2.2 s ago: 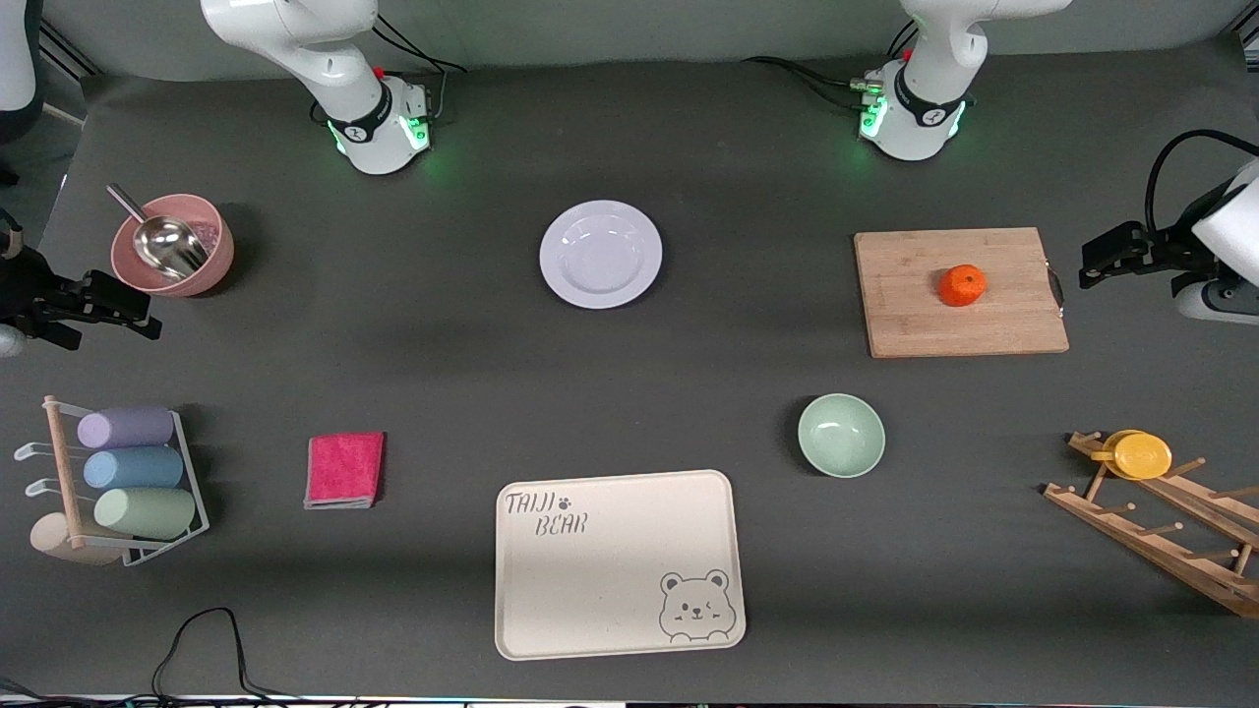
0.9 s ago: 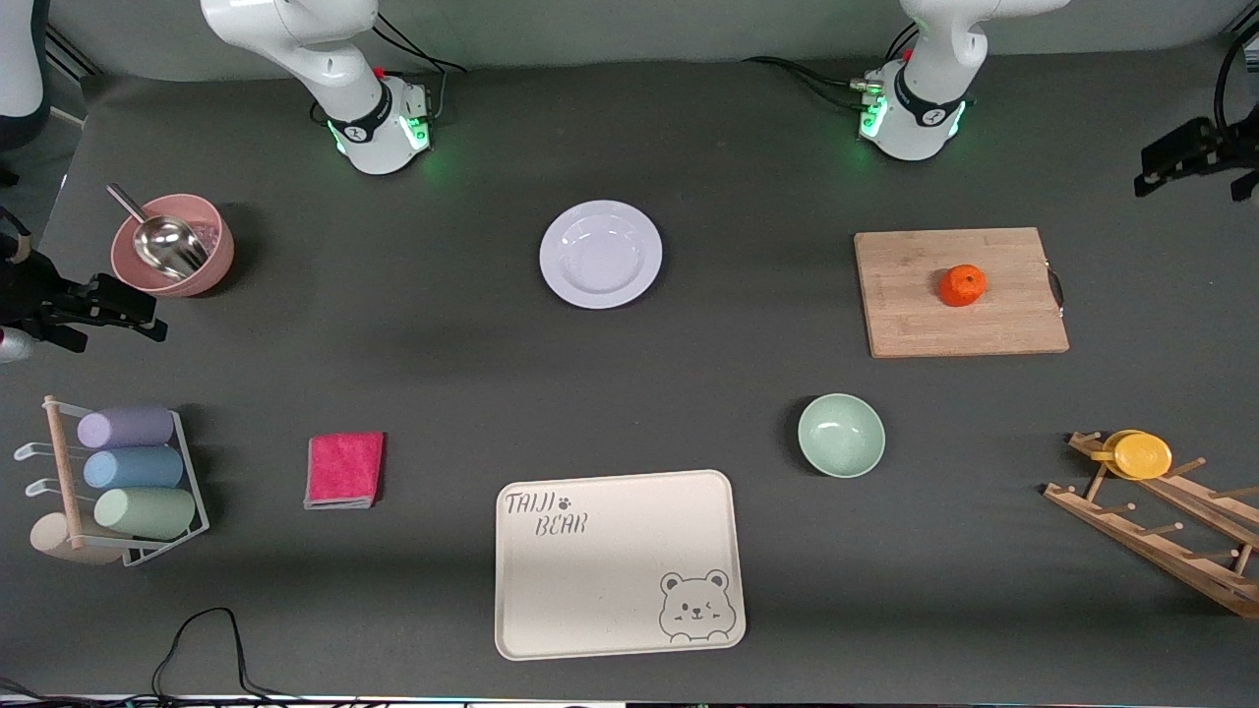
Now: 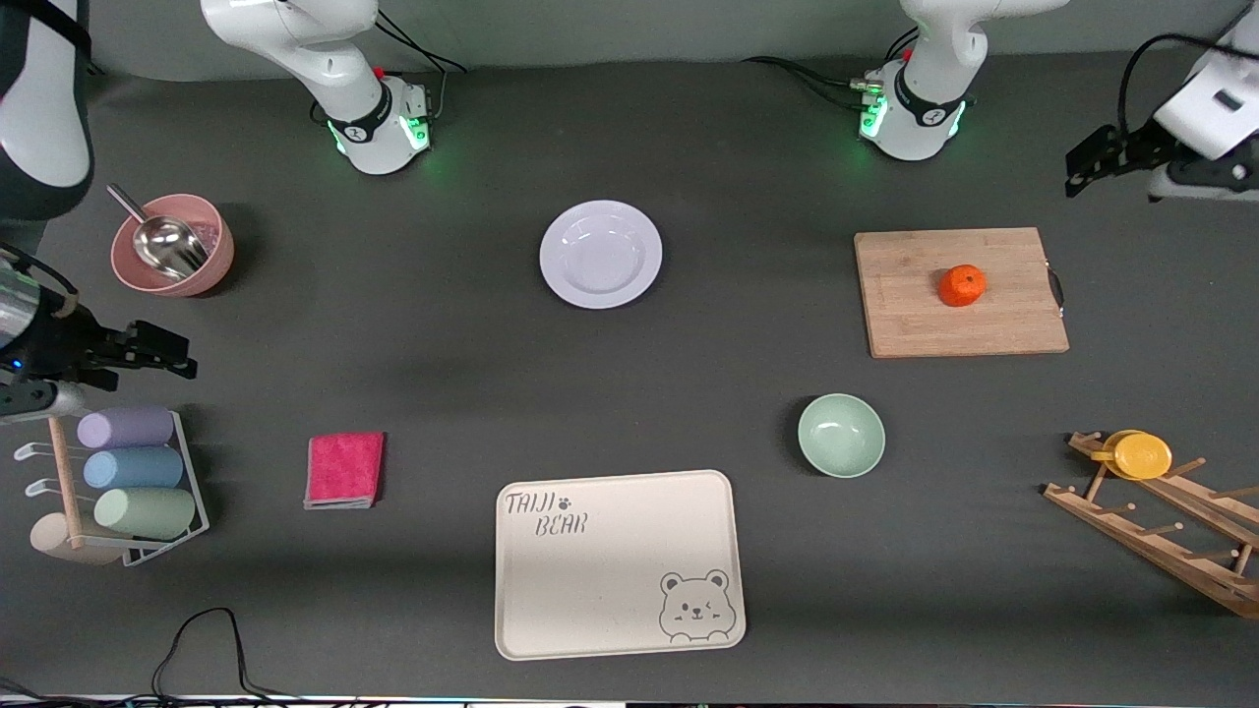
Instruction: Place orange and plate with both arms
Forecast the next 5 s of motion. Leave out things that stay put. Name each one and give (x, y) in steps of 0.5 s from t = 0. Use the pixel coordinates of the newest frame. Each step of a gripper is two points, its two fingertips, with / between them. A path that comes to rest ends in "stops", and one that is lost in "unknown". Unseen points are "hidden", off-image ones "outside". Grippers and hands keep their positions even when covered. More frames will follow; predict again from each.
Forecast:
orange: (962, 285) (962, 285) (962, 285) (962, 286) (962, 286) (962, 287) (968, 292) (1033, 278) (1016, 259) (876, 241) (677, 221)
robot's left gripper: (1071, 191)/(1148, 196) (1006, 256)/(1070, 261) (965, 284)/(1021, 289) (950, 291)/(1004, 297) (939, 295)/(991, 301) (939, 294)/(987, 299) (945, 297)/(980, 300) (1009, 296)/(1052, 298) (1069, 261)/(1120, 262) (850, 251)/(899, 245) (650, 230)/(694, 222)
robot's right gripper: (119, 383)/(192, 372) (201, 407)/(261, 396) (290, 419)/(330, 415) (372, 422)/(388, 429) (414, 422)/(410, 439) (436, 368)/(426, 379) (437, 323)/(426, 326) (428, 316)/(420, 315) (417, 315)/(408, 311) stops

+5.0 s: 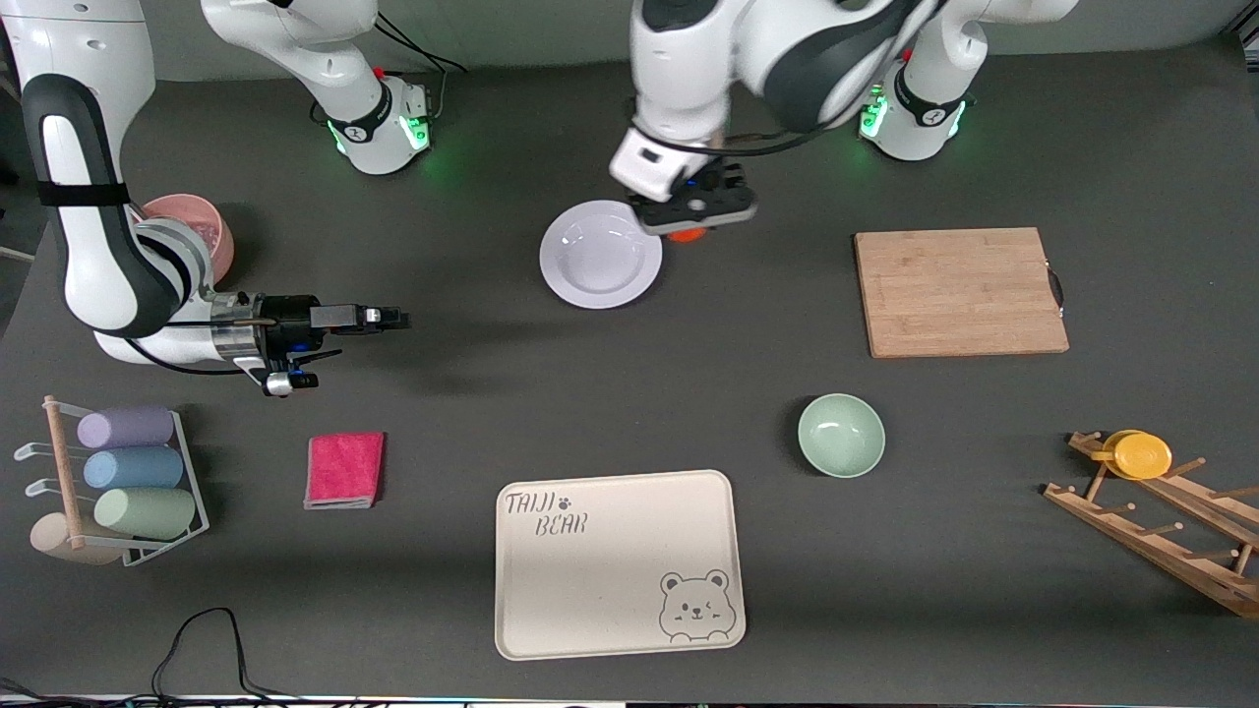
orange: (685, 222) (602, 205) (600, 239) stops
robot's left gripper: (664, 232)/(708, 224) (579, 212)/(618, 206) (576, 253)/(611, 248) (582, 258)/(615, 254) (583, 258)/(615, 254) (576, 256)/(622, 251) (590, 245)/(644, 233) (748, 249)/(819, 234) (1008, 304)/(1088, 297) (1078, 318)/(1159, 313) (1070, 317)/(1156, 315)
robot's right gripper: (413, 319)/(404, 314) (417, 318)/(408, 311) (418, 316)/(410, 307) (440, 305)/(433, 294) (456, 289)/(450, 275) (469, 282)/(463, 268) (496, 281)/(491, 266) (525, 284)/(523, 269) (549, 282)/(548, 266) (558, 281)/(560, 260) (565, 277)/(566, 266)

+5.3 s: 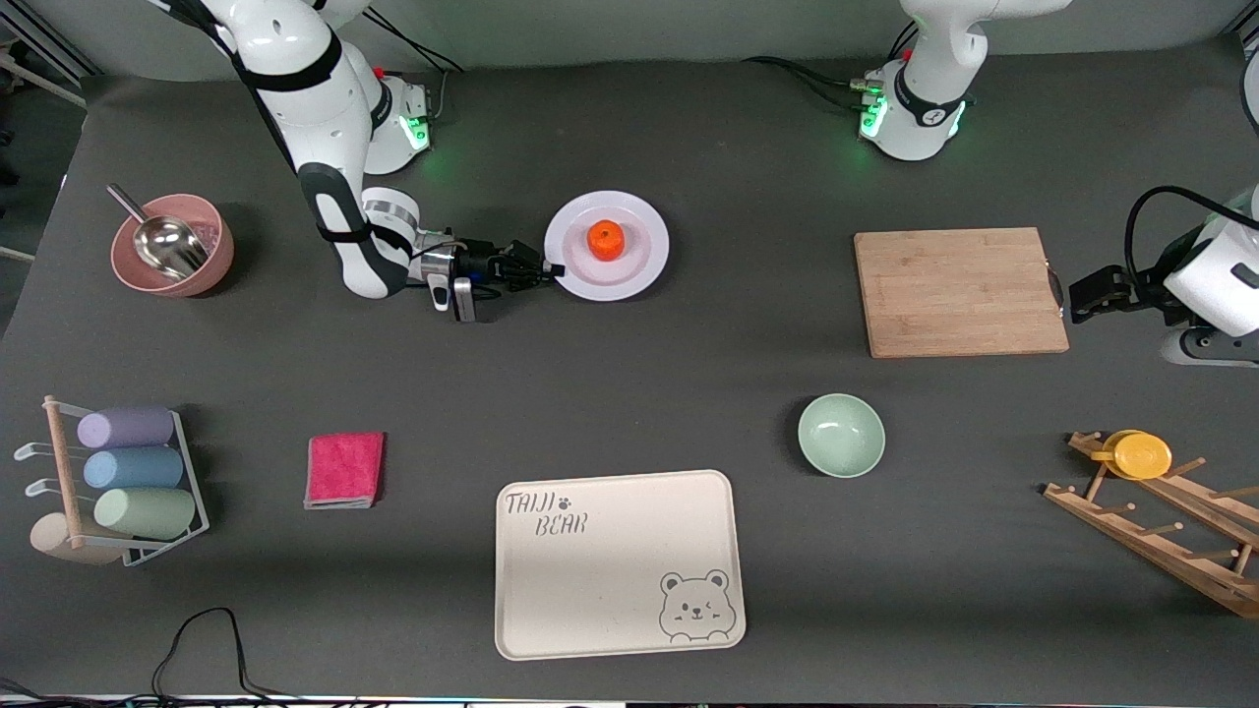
orange: (606, 240) (614, 239) (620, 251) (626, 290) (605, 336) (590, 386) (597, 452) (602, 506) (602, 524) (604, 536) (612, 534)
pale lavender plate: (606, 246) (606, 249) (611, 263) (614, 304) (592, 354) (576, 406) (582, 469) (586, 522) (587, 540) (590, 552) (598, 548)
robot's right gripper: (566, 273)/(566, 271) (565, 274)/(566, 273) (569, 287)/(570, 286) (570, 334)/(570, 333) (534, 389)/(533, 389) (511, 445)/(511, 444) (516, 510)/(516, 510) (532, 556)/(532, 556) (530, 574)/(530, 574) (538, 572)/(538, 572) (548, 569)/(548, 569)

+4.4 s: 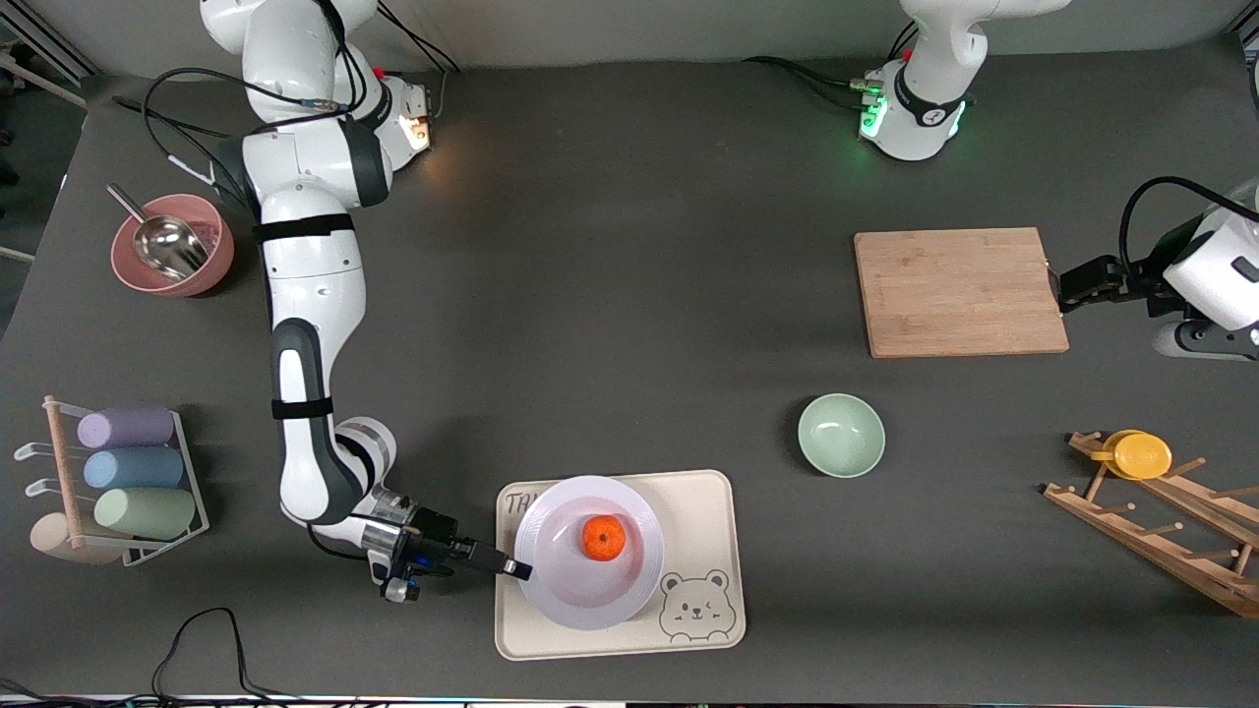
robot's right gripper: (533, 574)/(533, 574) (547, 569)/(547, 569) (550, 569)/(550, 568) (553, 567)/(553, 567) (555, 568)/(555, 566) (544, 572)/(546, 564) (534, 585)/(537, 575) (518, 590)/(529, 577) (480, 576)/(501, 564) (423, 536)/(458, 525) (353, 492)/(401, 478)

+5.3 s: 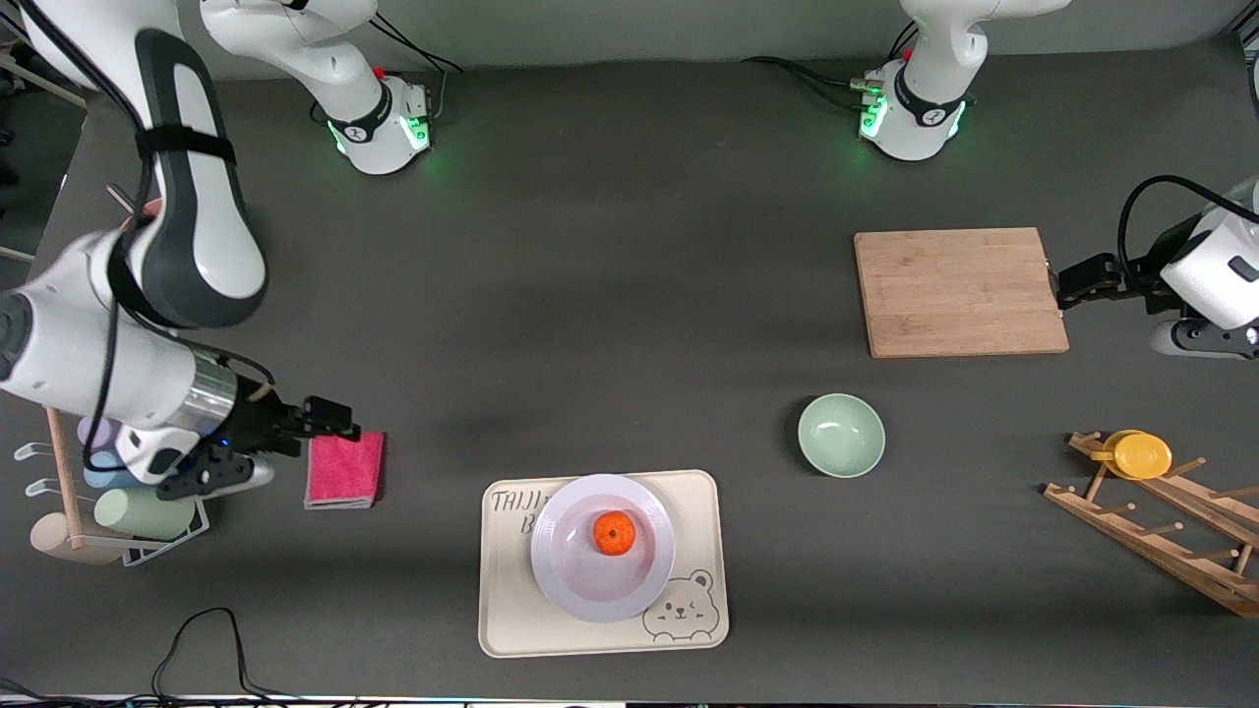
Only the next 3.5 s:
robot's right gripper: (301, 450)/(356, 436) (239, 368)/(301, 365) (215, 327)/(285, 323) (194, 313)/(263, 317) (184, 302)/(252, 306) (190, 273)/(257, 275) stops

